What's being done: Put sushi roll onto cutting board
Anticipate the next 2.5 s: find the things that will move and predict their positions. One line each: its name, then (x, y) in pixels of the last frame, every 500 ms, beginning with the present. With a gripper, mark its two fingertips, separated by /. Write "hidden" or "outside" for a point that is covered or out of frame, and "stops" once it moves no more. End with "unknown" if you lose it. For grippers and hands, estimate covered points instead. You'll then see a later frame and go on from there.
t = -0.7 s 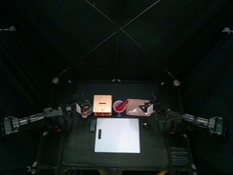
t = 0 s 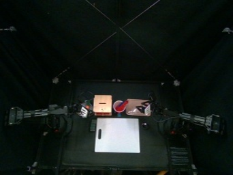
dark green sushi roll: (93, 125) (93, 125) (93, 125) (100, 128) (114, 134) (116, 135)
robot's left gripper: (89, 114)/(95, 117) (90, 124)/(97, 126) (91, 125)/(97, 127) (102, 124)/(108, 126) (114, 132)/(120, 135) (109, 124)/(115, 129)

